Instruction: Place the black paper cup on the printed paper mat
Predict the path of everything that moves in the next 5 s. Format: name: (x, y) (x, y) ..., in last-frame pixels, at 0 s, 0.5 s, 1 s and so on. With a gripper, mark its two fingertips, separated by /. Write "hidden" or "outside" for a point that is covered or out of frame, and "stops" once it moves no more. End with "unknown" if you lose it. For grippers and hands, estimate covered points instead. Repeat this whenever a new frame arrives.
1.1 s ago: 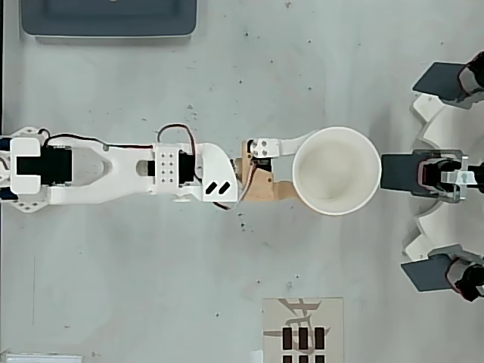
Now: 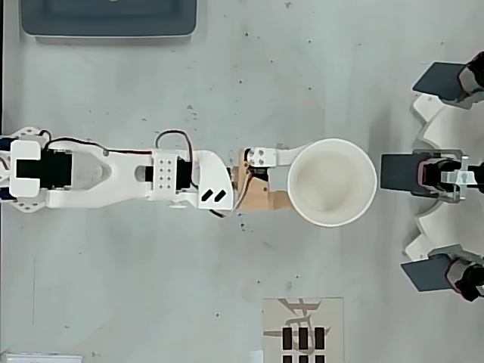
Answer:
black paper cup with white interior: (330, 182) (307, 181) (283, 181) (251, 182) (227, 197) (214, 237) (220, 284) (240, 324) (267, 346) (290, 358) (303, 361)
gripper: (331, 187)/(331, 181) (318, 187)/(319, 181) (289, 186)/(289, 180) (258, 185)/(258, 179) (234, 200)/(235, 195) (220, 239)/(222, 233) (224, 282)/(226, 277) (243, 329)/(245, 325) (270, 351)/(272, 347) outside outside

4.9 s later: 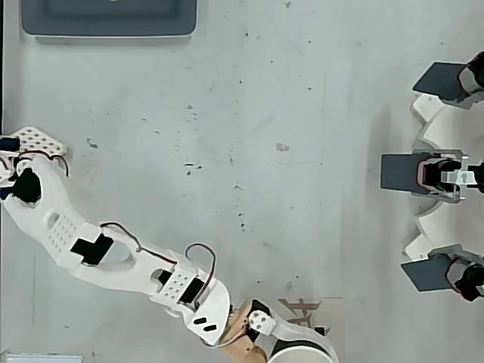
gripper: outside outside outside/(322, 361) outside/(324, 354) outside/(306, 343) (257, 353)/(290, 306) (253, 310)/(276, 265) (257, 228)/(264, 184) (247, 185)/(249, 146) (293, 183)/(294, 149) (320, 184)/(321, 164)

